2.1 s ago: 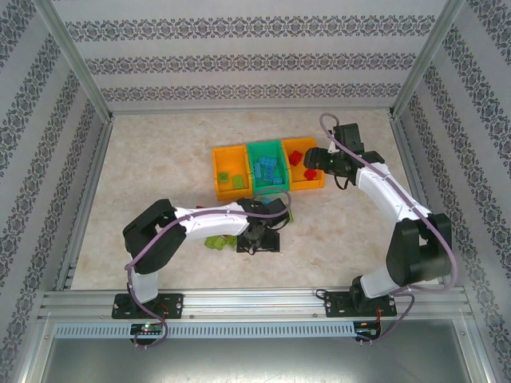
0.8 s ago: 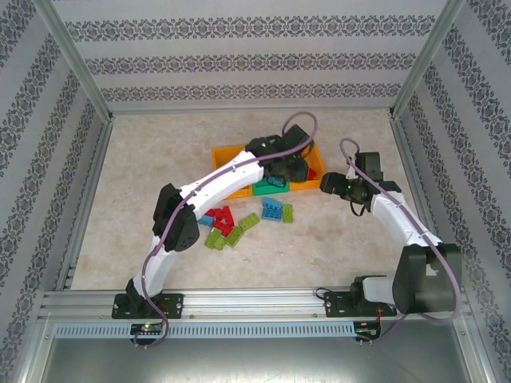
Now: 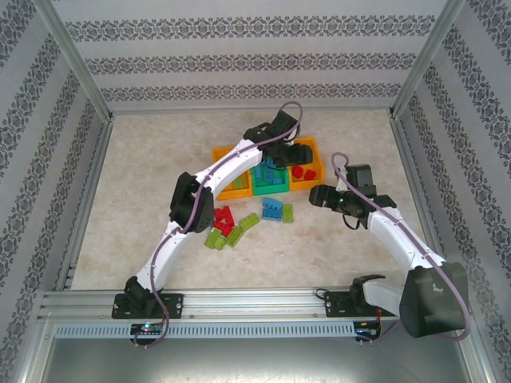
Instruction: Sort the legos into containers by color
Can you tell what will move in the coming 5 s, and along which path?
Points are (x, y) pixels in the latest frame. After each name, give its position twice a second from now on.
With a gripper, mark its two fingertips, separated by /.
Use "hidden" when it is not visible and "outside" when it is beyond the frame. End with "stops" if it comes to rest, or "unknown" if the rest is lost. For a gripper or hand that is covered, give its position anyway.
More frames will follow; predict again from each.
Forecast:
long green brick: (287, 213) hidden (289, 211) (294, 205) (294, 205) (294, 206) (294, 210) (293, 211) hidden hidden hidden
robot's left gripper: (292, 162)/(308, 161) (286, 159)/(311, 156) (270, 164)/(295, 162) (259, 170)/(285, 169) (256, 171)/(282, 170) (255, 171)/(281, 171) (253, 174)/(280, 173) (253, 174)/(279, 174) (244, 180)/(270, 178) (210, 179)/(236, 171) (200, 186)/(225, 177)
robot's right gripper: (313, 195)/(333, 200) (287, 215)/(308, 215) (288, 220)/(307, 220) (295, 222)/(314, 223) (296, 201)/(318, 204) (288, 202)/(308, 205) (296, 213)/(314, 215) (294, 211)/(318, 211) (286, 215)/(307, 201) (285, 220)/(302, 204) (284, 217)/(299, 199)

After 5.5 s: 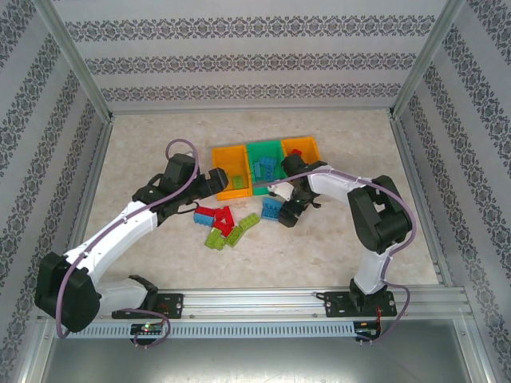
robot's left gripper: (198, 188)/(223, 178) (195, 189)/(220, 179) (189, 190)/(214, 180) (182, 198)/(207, 187) (180, 218)/(206, 207) (200, 232)/(227, 231) (207, 241)/(227, 244) (212, 241)/(227, 244) (219, 243)/(227, 245) (220, 242)/(225, 244) (221, 237)/(227, 238)
robot's right gripper: (287, 221)/(298, 203) (288, 220)/(296, 207) (278, 216)/(288, 203) (240, 177)/(253, 168) (230, 169)/(247, 162) (227, 167)/(249, 161) (240, 162)/(263, 159) (256, 161)/(280, 160) (269, 160)/(292, 161) (275, 160)/(298, 163) (278, 162)/(300, 165)

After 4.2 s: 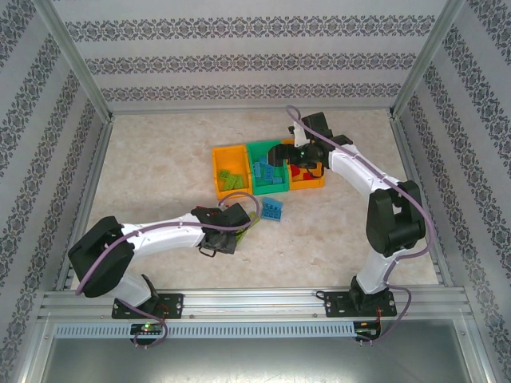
robot's left gripper: (221, 243)/(227, 244) (221, 241)/(226, 242) (221, 237)/(228, 239) (217, 238)/(230, 241) (207, 236)/(227, 240) (208, 234)/(226, 238) (212, 233)/(227, 237) (213, 236)/(223, 239) (213, 236)/(224, 239) (216, 237)/(224, 239) (213, 231)/(222, 233)

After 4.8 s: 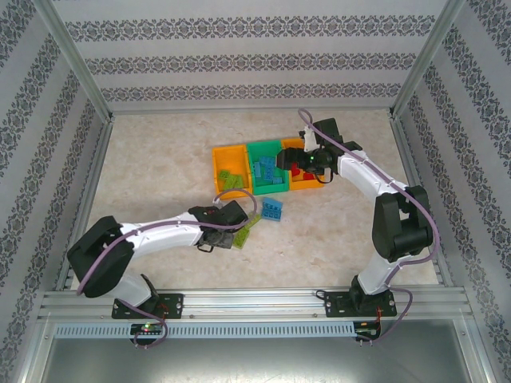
blue brick: (271, 214) (271, 214) (271, 214) (271, 214) (272, 214) (278, 218) (284, 222) (284, 222) (284, 222) hidden hidden
robot's left gripper: (215, 235)/(223, 237) (218, 208)/(227, 209) (224, 172)/(232, 173) (227, 164)/(243, 163) (217, 166)/(244, 164) (209, 174)/(236, 172) (206, 174)/(234, 172) (196, 173)/(225, 172) (182, 178)/(212, 177) (165, 190)/(195, 187) (171, 214)/(199, 212)
robot's right gripper: (280, 163)/(302, 167) (277, 175)/(301, 174) (276, 197)/(300, 198) (268, 206)/(292, 208) (264, 209)/(287, 211) (276, 216)/(294, 218) (279, 218)/(303, 223) (273, 218)/(297, 223) (278, 220)/(297, 223) (270, 191)/(288, 193) (266, 158)/(284, 161)

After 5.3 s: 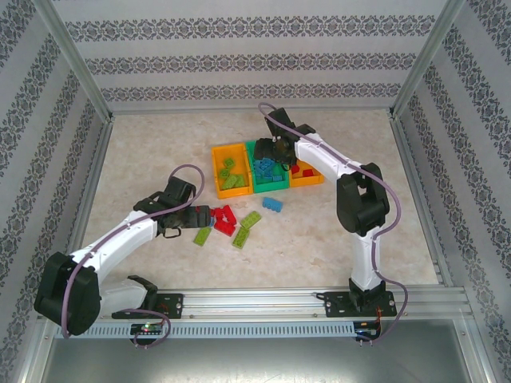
blue brick: (204, 219) hidden hidden hidden hidden hidden hidden (266, 159) (265, 159) (264, 159) hidden
robot's left gripper: (176, 217)/(204, 217) (186, 220)/(213, 224) (190, 218)/(213, 222) (193, 218)/(212, 221) (193, 216)/(209, 219) (210, 181)/(226, 183) (251, 152)/(265, 152) (255, 150)/(278, 147) (244, 155)/(267, 147) (219, 161)/(241, 151) (202, 175)/(225, 165)
robot's right gripper: (261, 155)/(283, 159) (260, 155)/(284, 160) (263, 157)/(287, 162) (266, 158)/(290, 163) (270, 160)/(294, 165) (275, 183)/(299, 183) (278, 210)/(296, 204) (268, 210)/(286, 200) (262, 209)/(276, 196) (269, 212)/(275, 206) (268, 177)/(273, 174)

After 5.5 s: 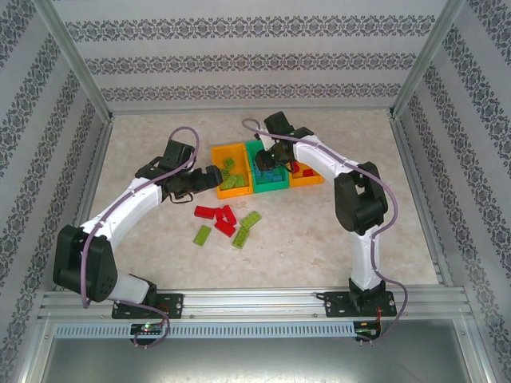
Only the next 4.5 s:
long red brick: (229, 215) (229, 215) (229, 215) hidden hidden hidden hidden hidden hidden (307, 166)
robot's left gripper: (192, 188)/(217, 180) (189, 202)/(215, 194) (196, 212)/(222, 209) (187, 216)/(215, 212) (174, 224)/(202, 218) (172, 224)/(200, 218) (173, 225)/(201, 218) (182, 223)/(208, 217) (198, 218)/(222, 215) (209, 215)/(228, 213)
robot's right gripper: (261, 165)/(268, 163) (255, 159)/(273, 155) (261, 170)/(280, 167) (237, 205)/(255, 199) (225, 217)/(243, 210) (226, 218)/(238, 213) (236, 217)/(241, 215) (289, 175)/(294, 175) (300, 155)/(307, 155) (299, 157)/(315, 159)

